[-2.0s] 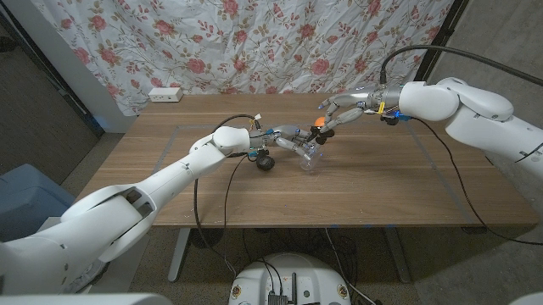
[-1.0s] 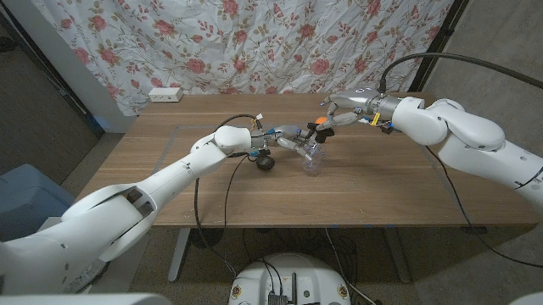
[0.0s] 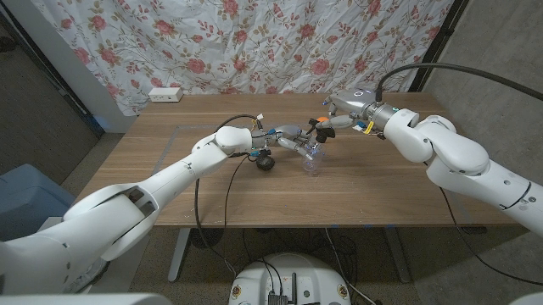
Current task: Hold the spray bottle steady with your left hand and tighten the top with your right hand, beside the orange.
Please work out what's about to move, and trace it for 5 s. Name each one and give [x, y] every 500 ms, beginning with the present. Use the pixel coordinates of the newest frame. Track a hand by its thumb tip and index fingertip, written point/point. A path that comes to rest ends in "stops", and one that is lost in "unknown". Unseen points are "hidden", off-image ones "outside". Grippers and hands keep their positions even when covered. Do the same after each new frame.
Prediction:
right robot hand: [316, 125]/[330, 120] [315, 124]/[330, 120] [314, 123]/[331, 120] [314, 121]/[331, 118] [316, 117]/[333, 113] [314, 115]/[332, 108] [312, 113]/[332, 104] [310, 114]/[330, 104] [311, 120]/[327, 112] stops

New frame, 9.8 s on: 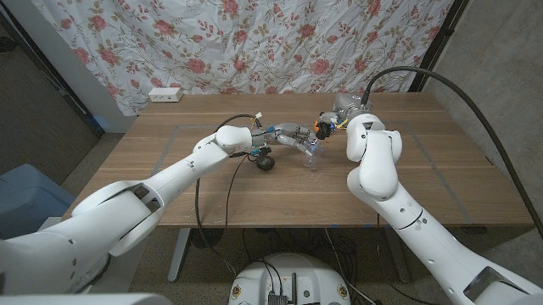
left robot hand: [312, 154]/[320, 147] [311, 154]/[319, 147] [310, 154]/[318, 147] [310, 154]/[317, 146] [309, 154]/[317, 145] [308, 153]/[316, 143] [308, 152]/[316, 142] [308, 151]/[315, 140] stops
right robot hand: [318, 119]/[332, 126] [318, 119]/[332, 126] [318, 119]/[331, 125] [316, 113]/[332, 121] [316, 110]/[334, 114] [317, 108]/[337, 106] [318, 107]/[339, 100] [323, 111]/[335, 99] [328, 115]/[331, 98] [331, 117]/[328, 97] [333, 119]/[325, 96]

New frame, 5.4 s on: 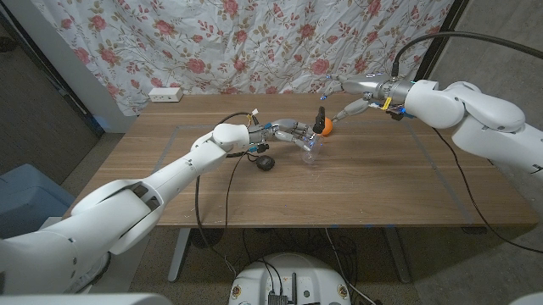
right robot hand: [333, 120]/[322, 98] [331, 123]/[319, 102] [329, 125]/[316, 105] [327, 128]/[313, 108] [327, 131]/[314, 112] [327, 132]/[316, 115] [327, 132]/[318, 117] [327, 129]/[320, 118] [323, 128]/[321, 119] [319, 127]/[323, 119] [316, 126]/[326, 119]

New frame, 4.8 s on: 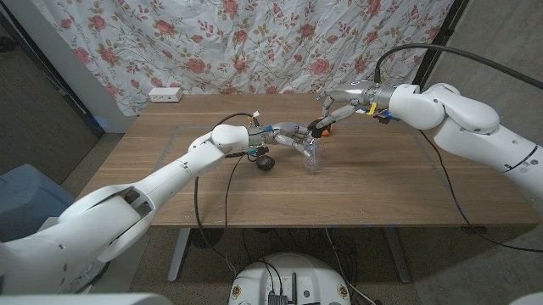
right robot hand: [316, 127]/[325, 119] [315, 125]/[327, 119] [313, 124]/[328, 118] [313, 122]/[330, 117] [314, 121]/[331, 116] [315, 119]/[332, 114] [316, 114]/[333, 107] [318, 105]/[335, 98] [320, 97]/[336, 88] [323, 94]/[334, 86] [332, 92]/[337, 84]

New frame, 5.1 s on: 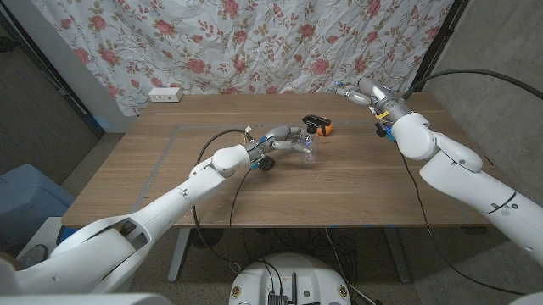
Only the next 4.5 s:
clear spray bottle with black trigger top: [312, 141] [311, 142] [309, 143] [308, 144] [307, 146] [306, 148] stops
left robot hand: [311, 151]/[311, 137] [310, 152]/[310, 139] [309, 153]/[309, 140] [308, 154]/[308, 142] [307, 156]/[306, 143] [306, 157]/[305, 144] [305, 158]/[305, 145] stops
right robot hand: [333, 91]/[338, 84] [342, 96]/[342, 85] [350, 100]/[346, 86] [357, 104]/[349, 88] [357, 108]/[350, 90] [356, 111]/[350, 92] [356, 112]/[351, 94] [356, 113]/[352, 96] stops

